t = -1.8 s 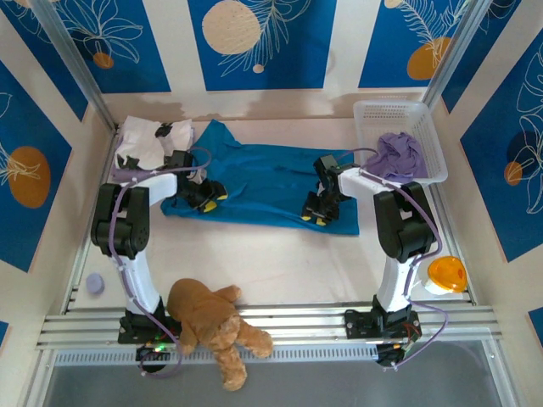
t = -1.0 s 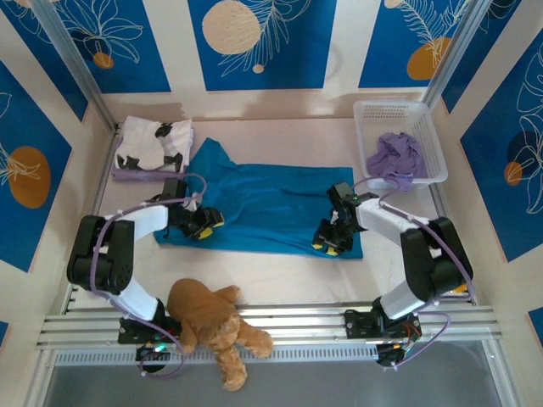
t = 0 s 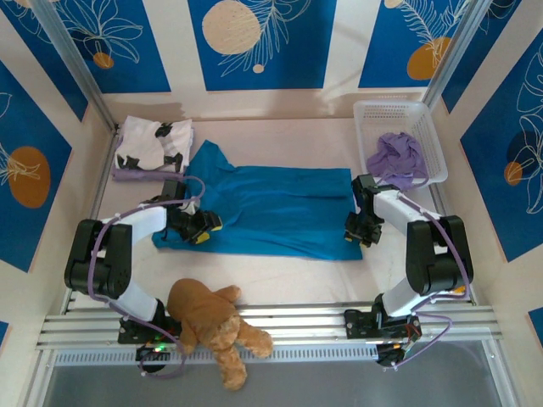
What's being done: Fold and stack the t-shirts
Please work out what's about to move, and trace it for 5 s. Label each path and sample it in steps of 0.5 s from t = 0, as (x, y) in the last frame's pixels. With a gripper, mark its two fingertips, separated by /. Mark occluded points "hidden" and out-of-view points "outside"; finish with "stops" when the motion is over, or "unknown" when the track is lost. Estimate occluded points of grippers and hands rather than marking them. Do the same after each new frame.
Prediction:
robot's left gripper: (209, 236)/(221, 228) (210, 236)/(221, 227) (210, 236)/(221, 228) (210, 236)/(221, 228) (210, 236)/(221, 228) (210, 236)/(222, 228) (211, 236)/(222, 228) (211, 235)/(223, 227) (209, 235)/(221, 227) (202, 221)/(215, 214) (196, 235)/(211, 229)
robot's right gripper: (352, 239)/(360, 243) (353, 239)/(359, 242) (358, 234)/(359, 234) (357, 238)/(361, 240) (357, 241)/(357, 241) (359, 234)/(359, 234) (364, 229)/(365, 229) (365, 227)/(365, 227) (361, 225)/(365, 228) (344, 223)/(351, 227) (324, 235)/(331, 239)

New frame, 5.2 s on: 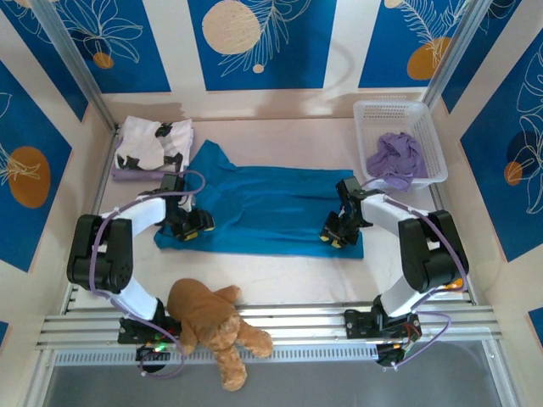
teal t-shirt: (259, 208) (259, 214) (258, 215) (256, 218) (254, 222) stops
robot's left gripper: (197, 235)/(211, 229) (198, 244)/(211, 236) (196, 231)/(211, 224) (197, 234)/(211, 226) (196, 240)/(210, 232) (192, 236)/(208, 228) (192, 243)/(207, 235) (188, 187)/(203, 182) (197, 159)/(210, 157) (199, 167)/(211, 166) (208, 166)/(208, 166)
robot's right gripper: (324, 239)/(331, 243) (334, 246)/(341, 251) (315, 237)/(322, 241) (300, 239)/(307, 243) (303, 245)/(311, 249) (304, 237)/(312, 241) (308, 248)/(317, 253) (319, 217)/(329, 222) (321, 202)/(330, 206) (331, 194)/(340, 198) (340, 189)/(349, 192)

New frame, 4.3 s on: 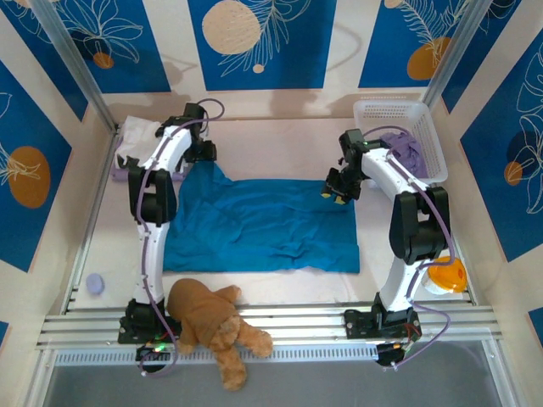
robot's left gripper: (200, 160)/(212, 160) (206, 166)/(206, 166) (208, 159)/(208, 159) (206, 156)/(206, 156) (204, 153)/(204, 153) (194, 152)/(194, 152) (191, 170)/(191, 170) (190, 190)/(190, 190) stops
robot's right gripper: (326, 196)/(335, 200) (338, 194)/(347, 198) (334, 186)/(344, 188) (332, 184)/(342, 185) (334, 190)/(335, 190) (335, 185)/(336, 185) (316, 201)/(324, 202) (328, 194)/(338, 196) (340, 195)/(348, 196) (344, 186)/(350, 186) (344, 188)/(349, 188)

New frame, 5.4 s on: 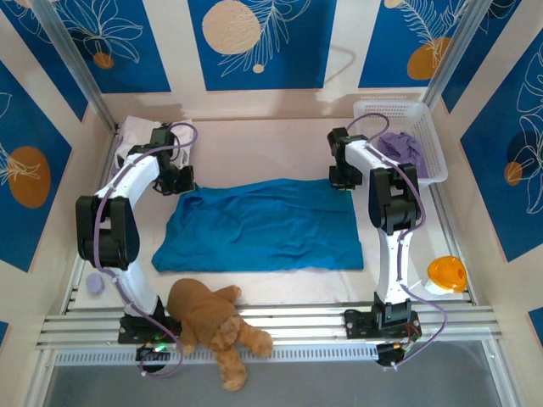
robot's left gripper: (190, 189)/(190, 189) (190, 190)/(190, 190) (184, 180)/(185, 180) (179, 168)/(179, 168) (180, 172)/(180, 172) (177, 188)/(177, 188) (177, 217)/(177, 217) (171, 234)/(183, 229) (167, 229)/(181, 223) (162, 244)/(178, 237) (172, 247)/(185, 239)
robot's right gripper: (344, 188)/(348, 188) (346, 188)/(347, 188) (348, 179)/(349, 179) (349, 164)/(350, 164) (352, 174)/(352, 174) (359, 196)/(360, 196) (360, 219)/(361, 219) (351, 223)/(359, 224) (290, 216)/(299, 217) (235, 225)/(244, 226) (218, 230)/(227, 232)

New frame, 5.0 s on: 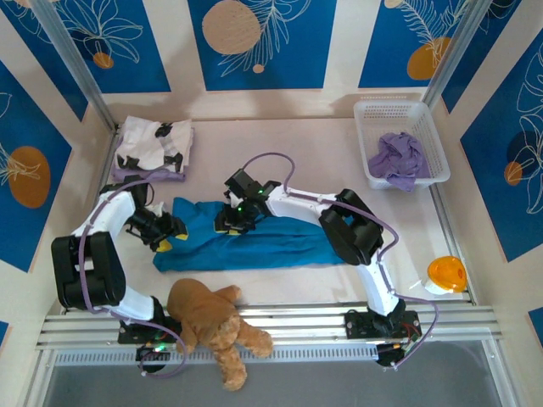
robot's left gripper: (172, 247)/(185, 239) (173, 248)/(186, 239) (173, 248)/(187, 239) (182, 237)/(184, 236) (176, 246)/(187, 239) (183, 247)/(188, 243) (182, 241)/(189, 235) (186, 247)/(192, 241) (189, 248)/(191, 246) (187, 216)/(187, 216) (188, 202)/(188, 202)
robot's right gripper: (218, 230)/(227, 232) (203, 232)/(212, 235) (200, 216)/(208, 221) (202, 213)/(210, 218) (202, 213)/(210, 218) (202, 213)/(210, 219) (203, 212)/(211, 218) (203, 212)/(211, 218) (203, 211)/(211, 217) (204, 209)/(211, 215) (204, 210)/(215, 211)

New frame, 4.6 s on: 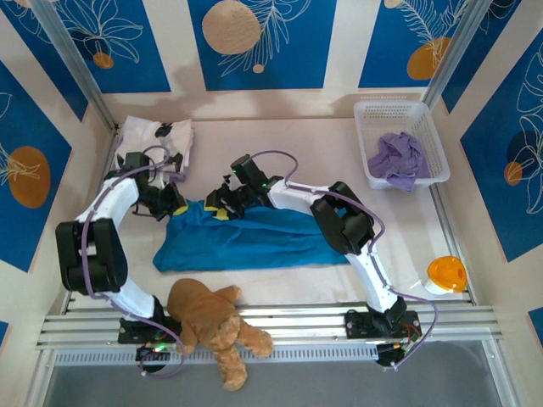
robot's left gripper: (187, 209)/(187, 209) (188, 201)/(188, 201) (188, 202)/(188, 202) (188, 202)/(188, 202) (188, 202)/(188, 202) (188, 203)/(188, 203) (184, 206)/(184, 206) (179, 217)/(179, 217) (176, 237)/(176, 237) (169, 251)/(179, 246) (187, 230)/(196, 224)
robot's right gripper: (205, 208)/(213, 214) (197, 208)/(208, 208) (204, 223)/(214, 221) (202, 221)/(211, 218) (204, 218)/(211, 216) (208, 218)/(208, 218) (213, 219)/(213, 219) (221, 226)/(221, 226) (222, 240)/(223, 239) (225, 246)/(235, 244) (279, 223)/(290, 224)

